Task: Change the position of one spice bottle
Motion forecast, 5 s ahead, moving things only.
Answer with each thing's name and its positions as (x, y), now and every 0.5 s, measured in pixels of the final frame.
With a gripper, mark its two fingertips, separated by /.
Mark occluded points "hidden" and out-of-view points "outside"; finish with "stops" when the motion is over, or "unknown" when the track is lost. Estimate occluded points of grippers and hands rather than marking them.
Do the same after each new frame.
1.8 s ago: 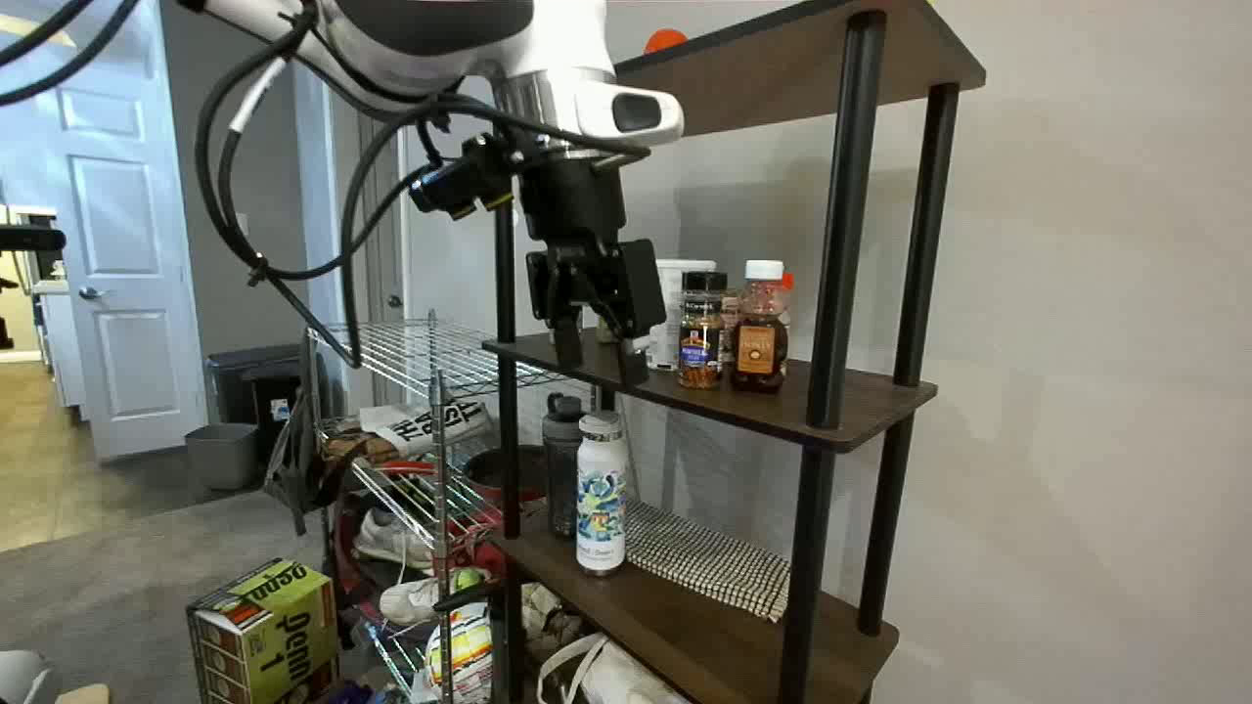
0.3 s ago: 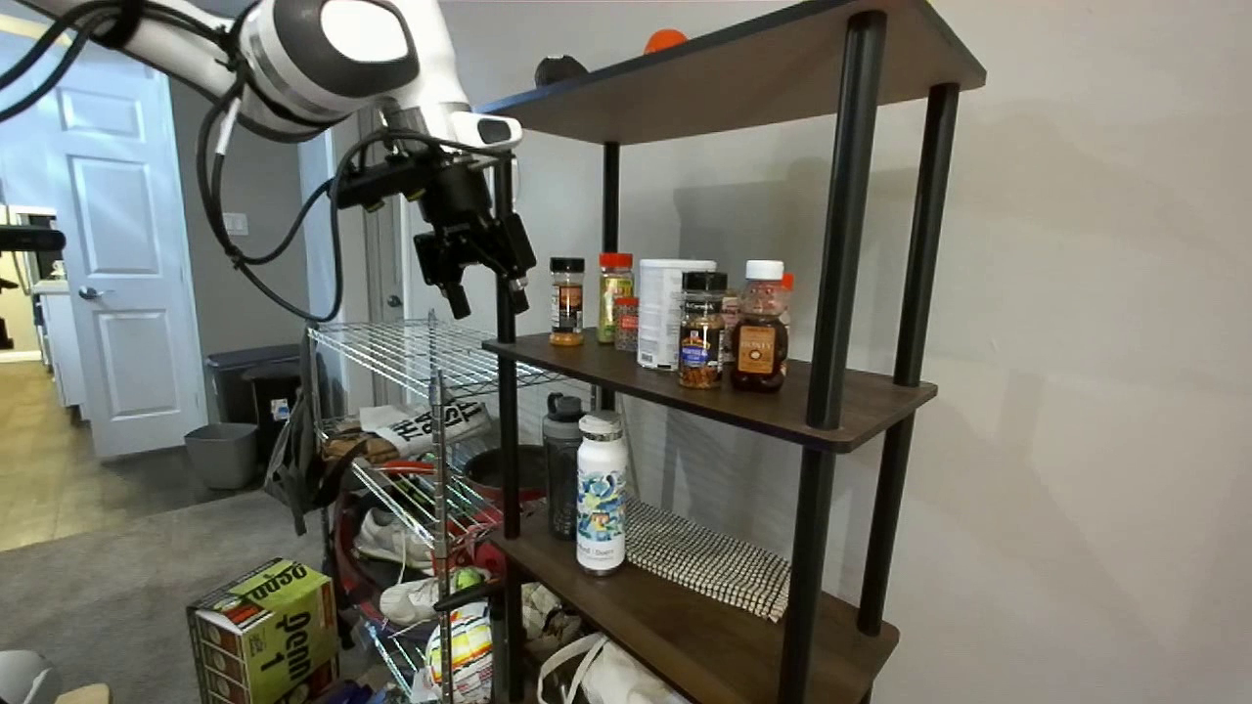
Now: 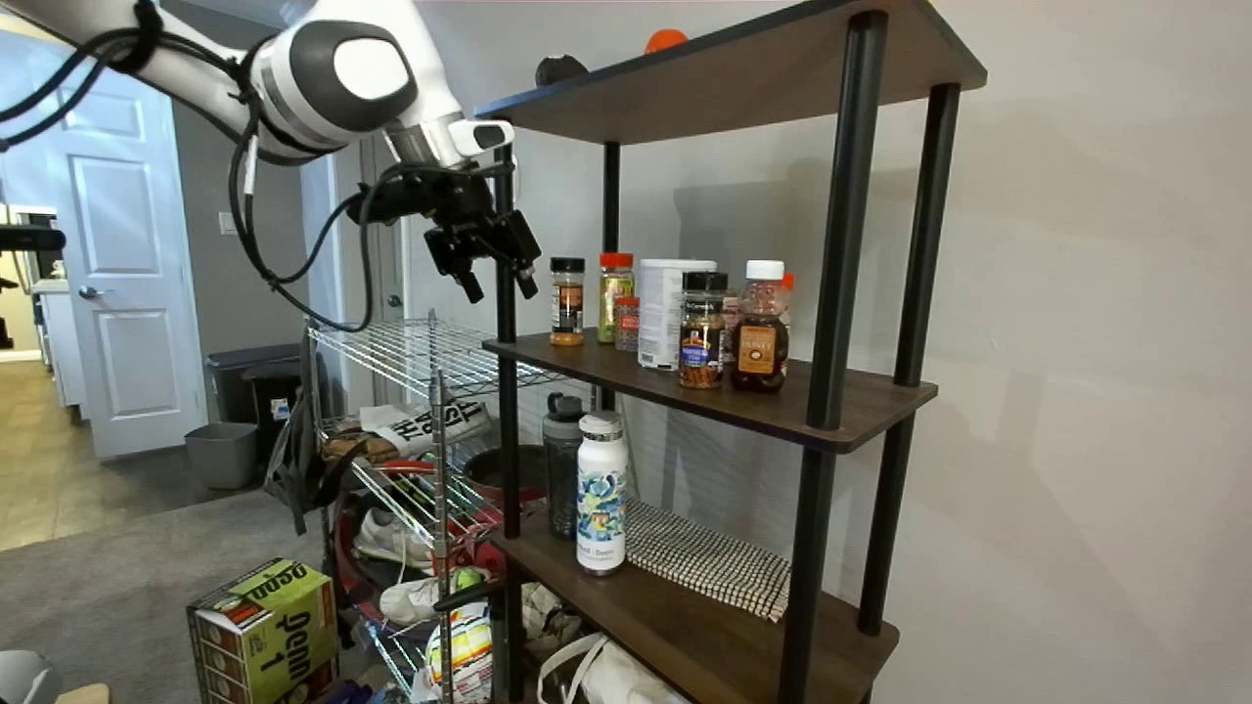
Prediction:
gripper: (531, 297)/(482, 301) (562, 290)/(514, 293) (558, 286)/(511, 282) (544, 268)/(497, 263) (545, 269)/(498, 263) (556, 283)/(511, 276) (561, 268)/(519, 258) (561, 265)/(520, 255) (577, 245)/(535, 237) (583, 260)/(542, 251) (584, 273)/(544, 262)

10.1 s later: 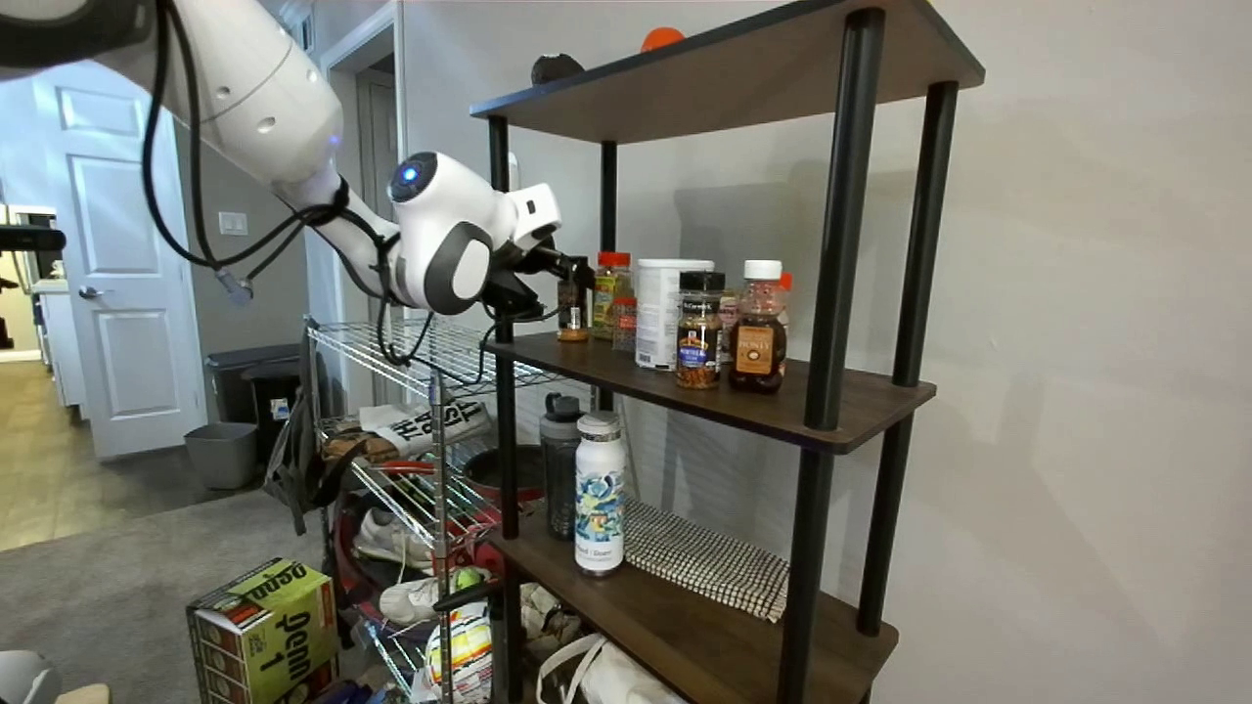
black-capped orange spice bottle: (571, 297) (563, 296) (582, 280) (616, 267) (627, 268) (612, 246) (599, 239) (568, 249) (554, 287) (542, 334) (547, 350)
red-capped green spice bottle: (610, 297) (613, 297) (618, 297) (631, 299) stops
gripper: (590, 284)/(561, 274) (580, 284)/(557, 275) (597, 269)/(574, 260) (637, 252)/(613, 243) (648, 255)/(624, 244) (631, 230)/(608, 218) (621, 224)/(598, 211) (593, 235)/(570, 221) (583, 274)/(560, 257) (580, 320)/(556, 298) (580, 330)/(556, 308)

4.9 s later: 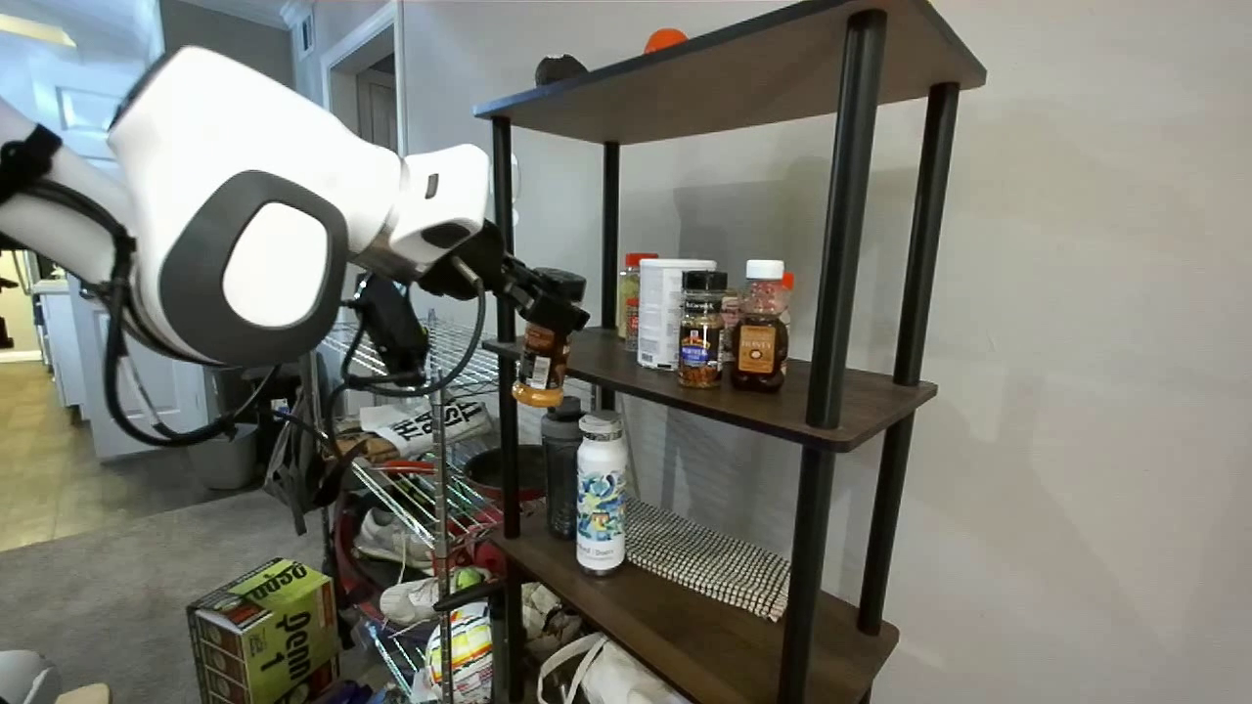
black-capped orange spice bottle: (550, 338) (541, 382) (551, 417) (563, 439) (573, 444) (582, 456) (591, 474) (603, 474) (611, 467) (614, 479) (616, 490)
gripper: (583, 325)/(559, 303) (574, 366)/(549, 347) (585, 403)/(560, 388) (596, 425)/(570, 411) (604, 425)/(578, 412) (613, 433)/(586, 421) (622, 462)/(597, 446) (636, 461)/(611, 444) (644, 457)/(622, 437) (649, 462)/(626, 443) (652, 480)/(628, 459)

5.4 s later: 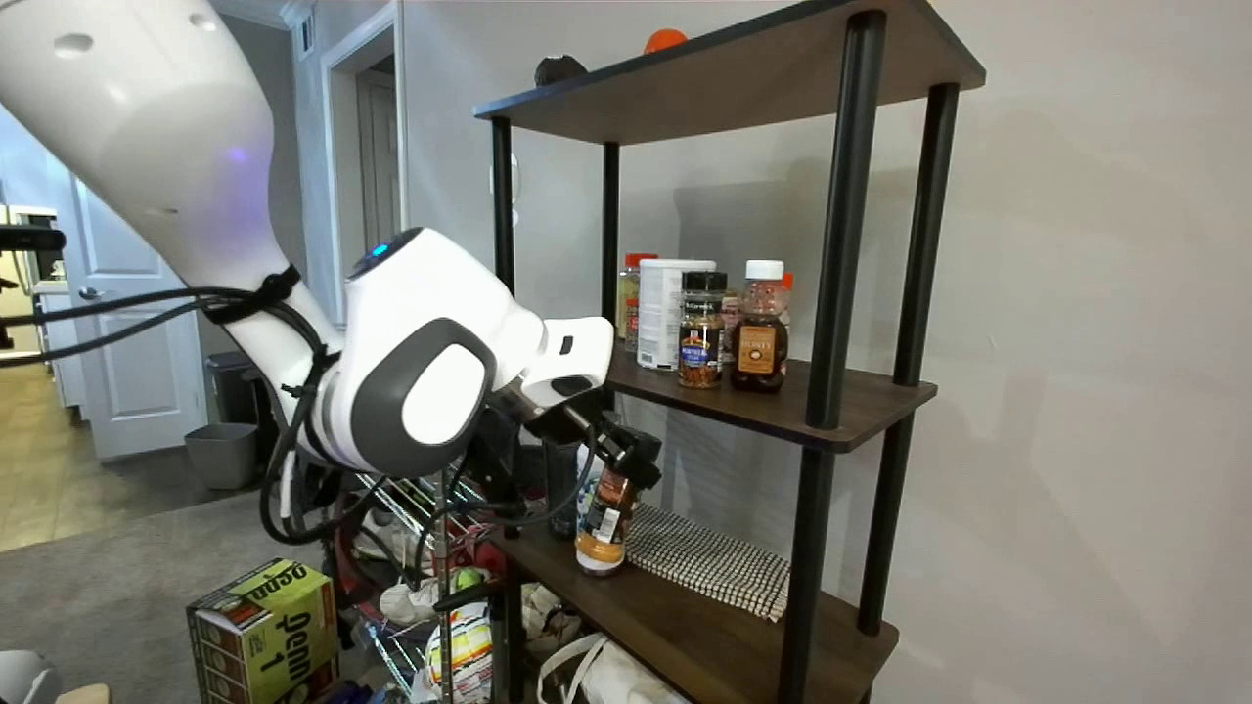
black-capped orange spice bottle: (616, 495) (638, 468) (650, 424) (642, 364) (640, 322) (647, 307) (660, 307) (684, 319) (712, 336) (711, 317) (708, 284)
gripper: (653, 483)/(629, 460) (678, 454)/(654, 428) (690, 409)/(664, 384) (679, 344)/(652, 324) (675, 299)/(648, 281) (670, 272)/(645, 255) (685, 283)/(661, 267) (728, 301)/(703, 284) (747, 317)/(723, 299) (748, 289)/(725, 273) (739, 259)/(716, 250)

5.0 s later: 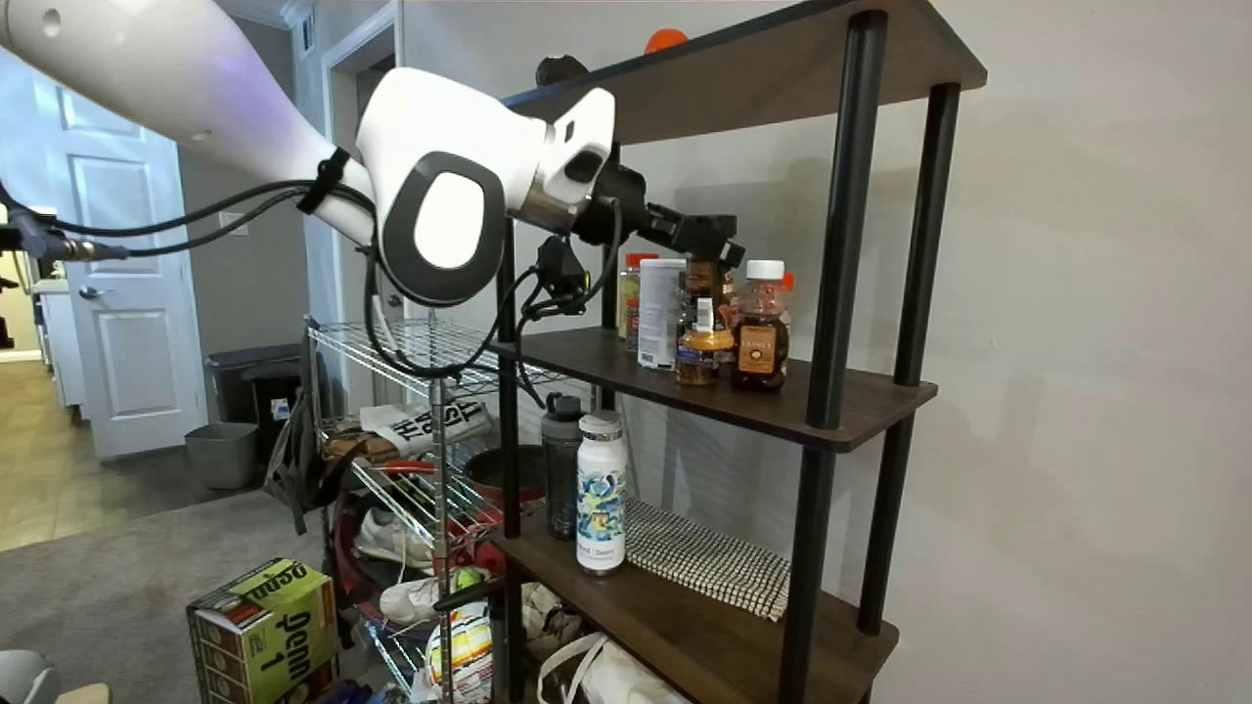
black-capped orange spice bottle: (708, 284) (703, 293) (704, 299) (702, 286) (701, 287) (702, 312) (695, 324) stops
gripper: (739, 259)/(716, 250) (724, 272)/(704, 265) (730, 279)/(713, 266) (728, 271)/(714, 254) (727, 257)/(712, 241) (731, 297)/(718, 278) (722, 310)/(707, 287) (719, 294)/(698, 265) (690, 211)/(667, 188) (626, 253)/(607, 222) (590, 310)/(574, 265)

